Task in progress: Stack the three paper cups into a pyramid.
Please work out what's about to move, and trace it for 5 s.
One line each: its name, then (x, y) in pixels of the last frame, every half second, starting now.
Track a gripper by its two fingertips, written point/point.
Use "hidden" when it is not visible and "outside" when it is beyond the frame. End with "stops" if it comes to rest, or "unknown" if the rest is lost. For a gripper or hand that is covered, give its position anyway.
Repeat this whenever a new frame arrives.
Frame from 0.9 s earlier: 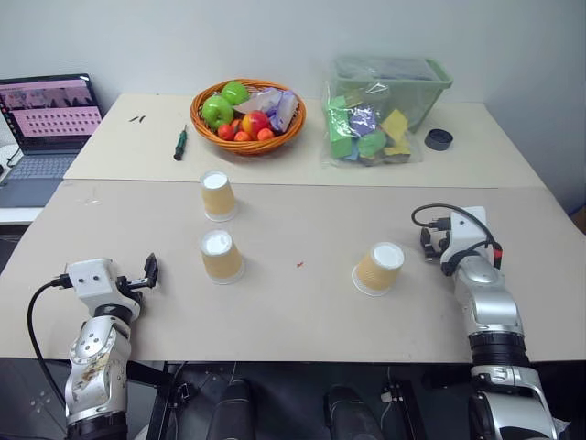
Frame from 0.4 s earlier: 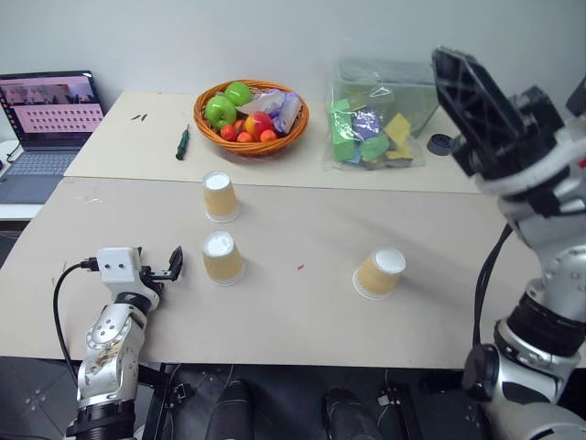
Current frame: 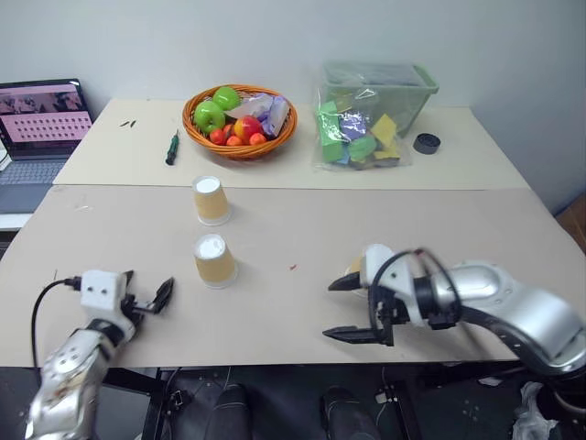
brown paper cup: (223, 258) (223, 258) (223, 258) (230, 256) (269, 248) (303, 258) stops
brown paper cup: (221, 197) (221, 197) (221, 197) (221, 197) (221, 197) (221, 197) (221, 197) (221, 197) (230, 194) (237, 193) (240, 207)
left gripper: (173, 278)/(133, 270) (196, 279)/(168, 249) (236, 261)/(208, 232) (244, 251)/(217, 226) (281, 241)/(260, 218) (319, 258)/(299, 227) (244, 229)/(212, 211) (223, 208)/(186, 202) (237, 193)/(203, 187) (256, 182)/(223, 175) (255, 204)/(226, 190)
right gripper: (322, 333)/(328, 289) (313, 311)/(321, 270) (319, 309)/(329, 271) (319, 300)/(331, 261) (307, 268)/(325, 230) (303, 265)/(323, 226) (309, 270)/(327, 234) stops

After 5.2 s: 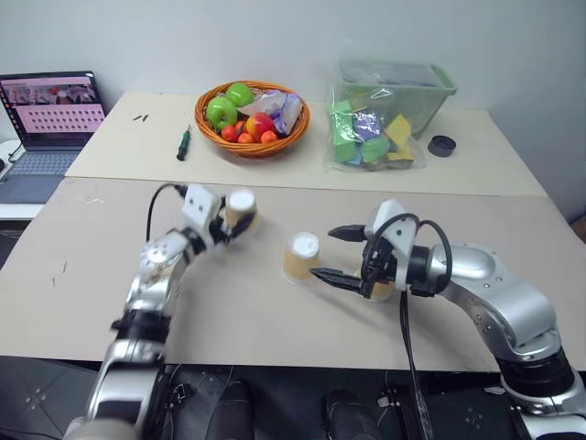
brown paper cup: (303, 258) (308, 258) (315, 258) stops
brown paper cup: (242, 213) (268, 250) (275, 253) stops
brown paper cup: (379, 272) (379, 272) (379, 272) (379, 272) (379, 272) (379, 272) (379, 272) (378, 266) (369, 214) (336, 219) (303, 223)
left gripper: (255, 213)/(227, 196) (279, 253)/(255, 230) (285, 256)/(263, 229) (278, 254)/(259, 220) (270, 243)/(249, 209) (276, 240)/(255, 206) (280, 239)/(258, 202) (280, 238)/(258, 202) (282, 241)/(260, 206) (285, 244)/(264, 209) (289, 248)/(268, 211)
right gripper: (309, 269)/(327, 234) (316, 267)/(336, 233) (326, 263)/(347, 229) (357, 258)/(378, 224) (410, 287)/(429, 255) (377, 280)/(393, 245) (372, 273)/(387, 241) (367, 269)/(382, 240) (362, 218)/(379, 181) (328, 224)/(335, 188) (295, 230)/(291, 194)

